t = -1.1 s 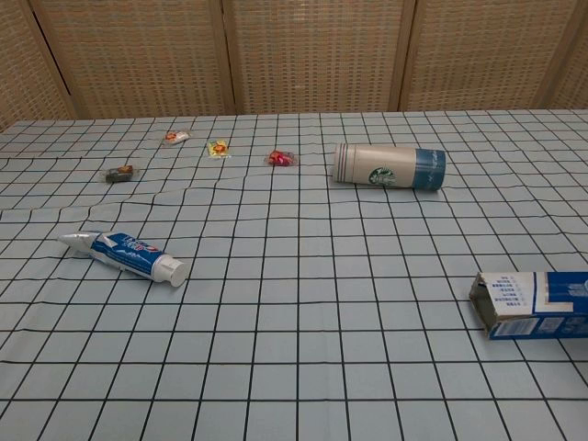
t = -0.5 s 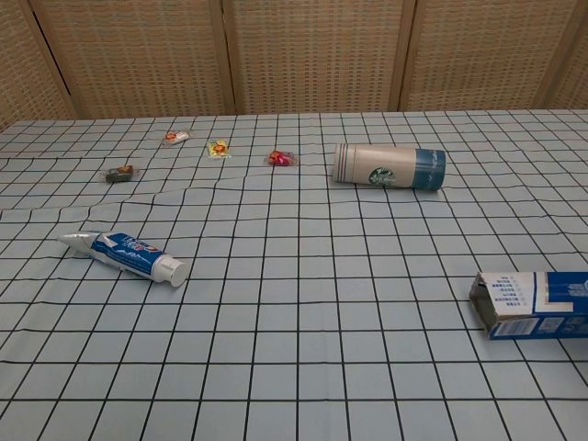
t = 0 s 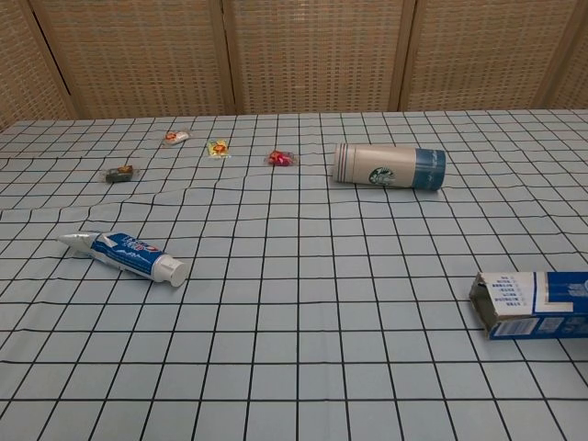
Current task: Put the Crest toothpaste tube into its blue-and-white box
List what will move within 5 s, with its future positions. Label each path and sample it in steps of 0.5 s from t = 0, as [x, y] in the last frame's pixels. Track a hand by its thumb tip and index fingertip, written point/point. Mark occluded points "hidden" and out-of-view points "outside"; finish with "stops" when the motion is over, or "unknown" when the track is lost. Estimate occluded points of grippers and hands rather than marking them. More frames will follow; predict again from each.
Crest toothpaste tube: [127, 255] [127, 255] [127, 255] [127, 255] [127, 255] [125, 258] [122, 218] [106, 165] [94, 153] [90, 149] [91, 141]
blue-and-white toothpaste box: [562, 305] [562, 305] [562, 305] [562, 305] [562, 305] [562, 305] [562, 305] [562, 305] [562, 305] [559, 297] [536, 268]
left robot hand: outside [0, 216]/[22, 175] [30, 227]/[54, 189] [79, 246]/[106, 212] [102, 256]/[127, 225] [110, 264]/[119, 239] [110, 226]/[110, 205] [93, 175]/[91, 151] [83, 165]/[79, 141] [79, 161]/[75, 136] [80, 153]/[77, 128]
right robot hand: outside outside outside outside outside outside outside [586, 260]/[573, 201] [586, 299]/[571, 239] [586, 313]/[575, 263] [567, 294]/[560, 246]

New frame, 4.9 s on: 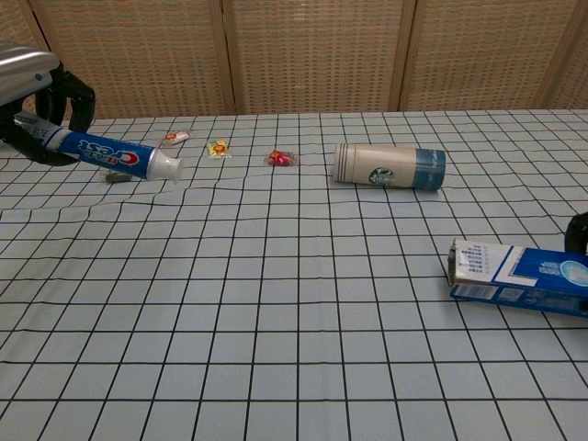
Crest toothpaste tube: [90, 149] [96, 108] [147, 62] [208, 58] [227, 60] [250, 64] [273, 57] hidden hidden hidden hidden
blue-and-white toothpaste box: [546, 280] [496, 220] [447, 152] [437, 113] [429, 119] [419, 124] [411, 102] [427, 54] [468, 56] [490, 117] [508, 215]
left robot hand: [79, 161]/[75, 136] [84, 121]/[84, 94] [138, 74]/[135, 42] [198, 73]/[196, 40] [217, 74]/[214, 43] [239, 77]/[236, 46] [270, 56]/[270, 31] [304, 7]/[303, 0] outside [163, 63]/[203, 2] [119, 109]/[158, 48]
right robot hand: [580, 307]/[571, 259] [516, 243]/[512, 195] [460, 175]/[460, 129] [451, 137]/[453, 90] [443, 143]/[445, 96] [433, 148]/[436, 102] [424, 130]/[433, 84] [439, 83]/[457, 44] [472, 80]/[491, 47] [497, 141]/[510, 101] [517, 235]/[520, 191]

